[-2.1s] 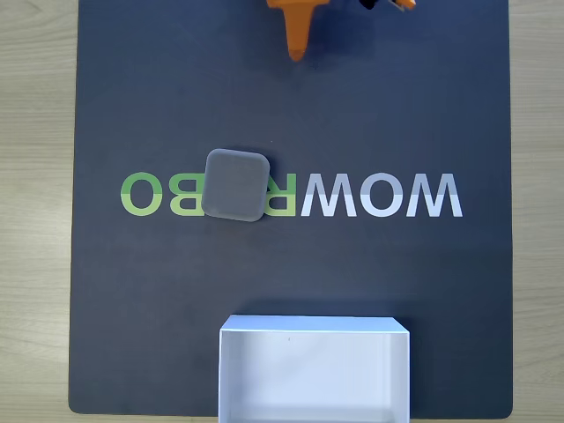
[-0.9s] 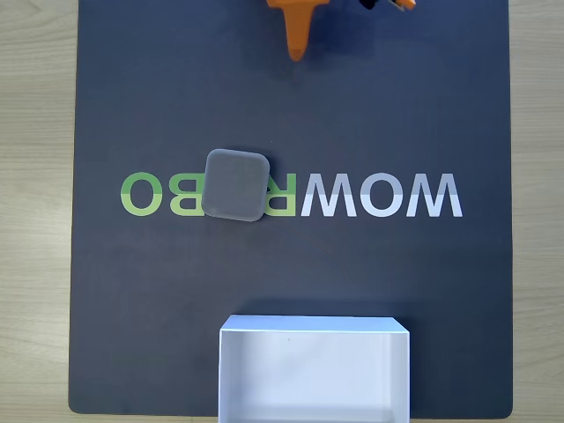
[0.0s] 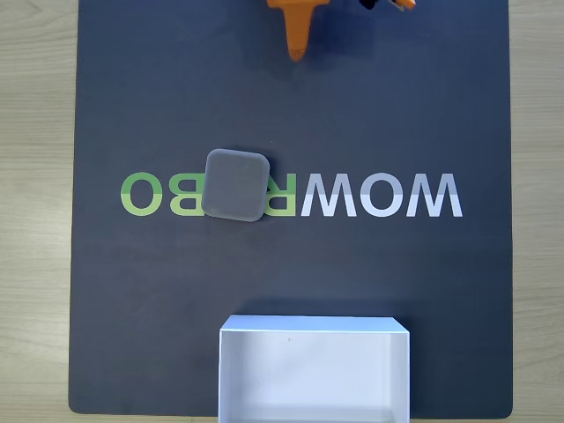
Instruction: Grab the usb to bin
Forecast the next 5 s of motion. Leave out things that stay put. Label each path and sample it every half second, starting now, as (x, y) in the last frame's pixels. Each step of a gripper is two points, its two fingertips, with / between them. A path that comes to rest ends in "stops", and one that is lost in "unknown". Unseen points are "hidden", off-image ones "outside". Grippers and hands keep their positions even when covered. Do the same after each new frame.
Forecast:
gripper: (293, 58)/(292, 56) (293, 58)/(292, 56) (293, 58)/(292, 56) (293, 58)/(292, 56) (286, 73)/(286, 71) (207, 121)/(207, 118) (177, 157)/(178, 153) (219, 111)/(220, 26) (223, 134)/(221, 50) (254, 142)/(243, 62) (245, 156)/(239, 78)

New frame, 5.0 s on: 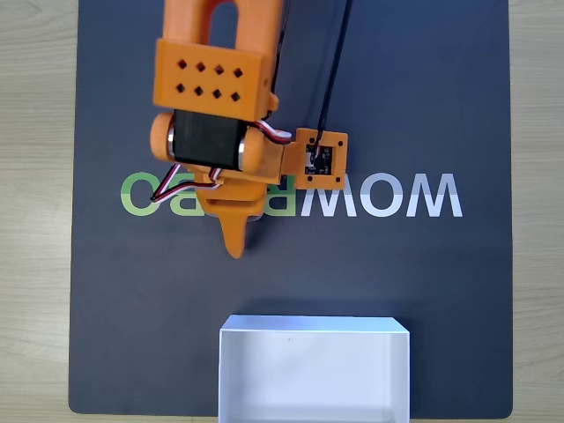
gray rounded USB case: (235, 185) (231, 186) (215, 195) (213, 216) (250, 247) (288, 364) (286, 396) (290, 396) (299, 391) (298, 388) (293, 380)
gripper: (245, 156)/(239, 78) (238, 156)/(240, 106) (226, 174)/(230, 120) (200, 178)/(209, 121) (251, 212)/(248, 153) (305, 351)/(292, 283) (288, 396)/(279, 335) (287, 381)/(278, 324) (300, 374)/(289, 316) (301, 374)/(287, 302) (302, 386)/(295, 335)

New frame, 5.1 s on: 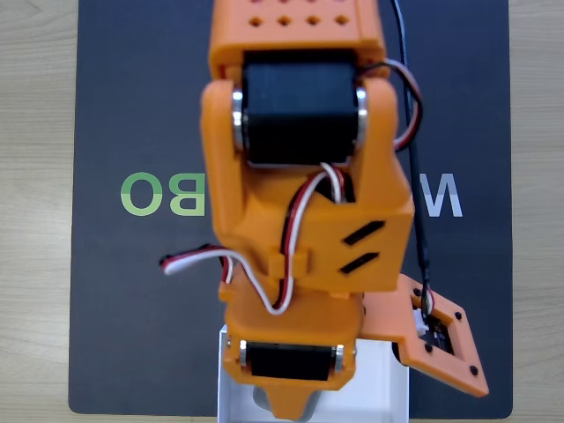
gripper: (299, 394)/(297, 371) (254, 177)/(254, 173) (265, 66)/(265, 64) (267, 59)/(267, 57) stops

